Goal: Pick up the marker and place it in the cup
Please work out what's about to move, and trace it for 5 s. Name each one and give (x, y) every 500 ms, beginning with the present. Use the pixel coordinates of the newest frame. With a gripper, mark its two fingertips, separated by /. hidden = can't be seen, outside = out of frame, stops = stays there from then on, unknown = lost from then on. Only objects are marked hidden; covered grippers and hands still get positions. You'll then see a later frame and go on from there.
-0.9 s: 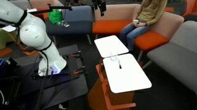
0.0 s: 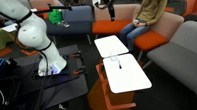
marker with black cap: (119, 64) (119, 64) (119, 64) (119, 64) (119, 64) (119, 64) (120, 64) (122, 64) (125, 62) (128, 57) (124, 52)
gripper: (113, 21)/(111, 14) (125, 41)/(127, 34) (123, 51)/(128, 44) (121, 58)/(129, 54) (119, 64)/(128, 63) (119, 65)/(128, 65) (119, 68)/(125, 68) (122, 68)/(124, 68) (127, 66)/(129, 66) (130, 60)/(132, 59) (127, 51)/(129, 51)

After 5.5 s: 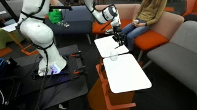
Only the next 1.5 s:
marker with black cap: (119, 46) (117, 49) (118, 51) (119, 52)
gripper: (121, 46)/(122, 45) (117, 48)/(119, 48) (120, 51)/(122, 51) (119, 51)/(121, 51)

